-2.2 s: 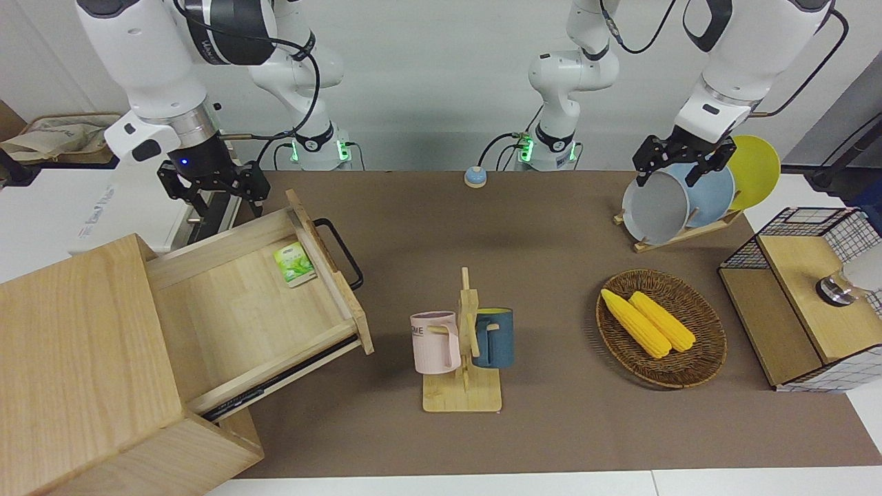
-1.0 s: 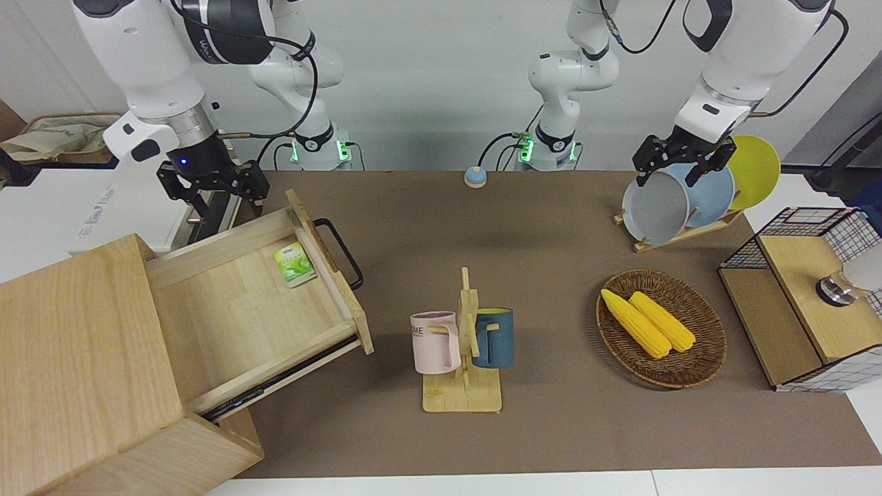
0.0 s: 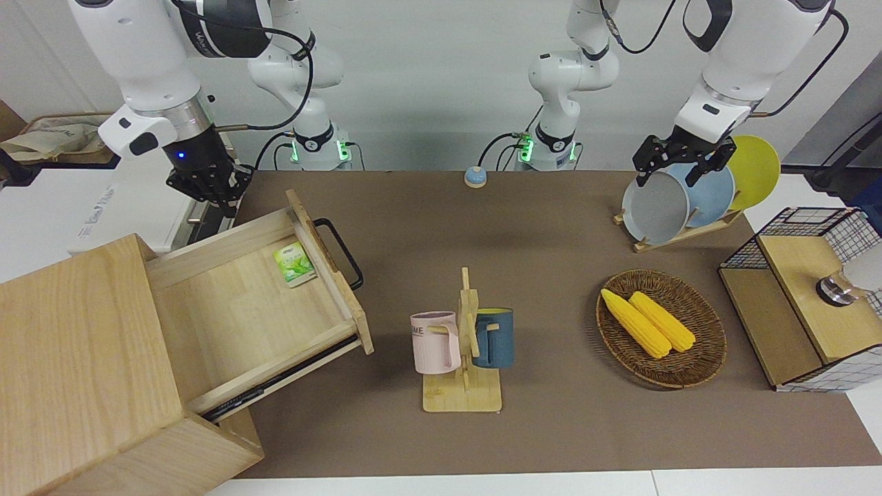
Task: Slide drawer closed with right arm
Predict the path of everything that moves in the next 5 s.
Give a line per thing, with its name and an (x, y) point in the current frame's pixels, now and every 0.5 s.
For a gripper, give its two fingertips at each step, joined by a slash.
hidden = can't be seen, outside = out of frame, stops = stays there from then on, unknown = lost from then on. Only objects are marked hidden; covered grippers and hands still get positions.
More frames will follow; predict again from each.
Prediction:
wooden drawer with black handle: (251, 310) (251, 310) (251, 310) (251, 310) (251, 310) (251, 310) (251, 310) (248, 312) (210, 330) (176, 346) (156, 355)
small green box: (294, 263) (294, 263) (294, 263) (294, 263) (294, 263) (294, 263) (294, 263) (290, 265) (252, 282) (217, 298) hidden
left gripper: (225, 214)/(233, 212) (236, 198)/(243, 196) (280, 183)/(287, 182) (336, 194)/(342, 194) (393, 205)/(398, 205) (386, 229)/(392, 228) (379, 254)/(386, 252) (367, 277)/(374, 274) (324, 301)/(331, 298) (292, 316)/(299, 313) (274, 323)/(281, 321)

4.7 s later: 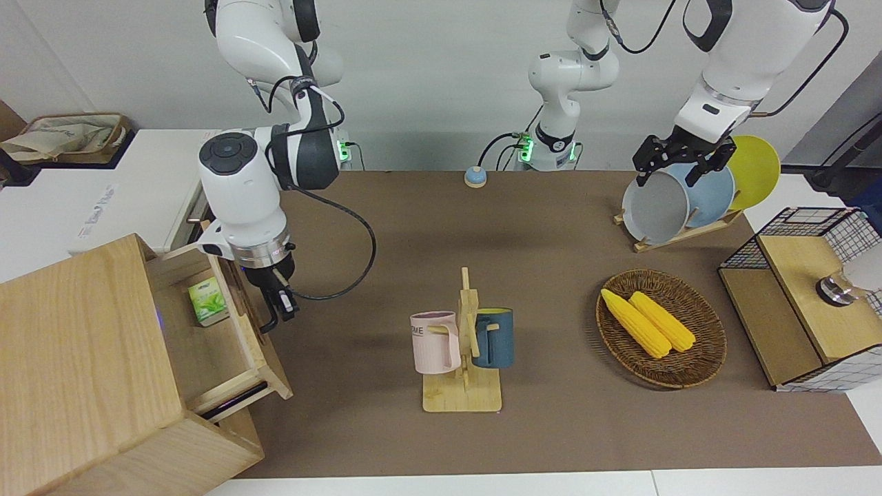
wooden drawer with black handle: (167, 350) (147, 359) (126, 369) (107, 378) stops
left gripper: (284, 320)/(291, 317) (265, 327)/(272, 324) (245, 333)/(252, 331) (229, 340)/(236, 338) (229, 342)/(236, 339) (230, 343)/(237, 340) (262, 335)/(269, 332) (271, 302)/(278, 299) (260, 254)/(266, 251) (250, 215)/(257, 212) (245, 213)/(258, 211)

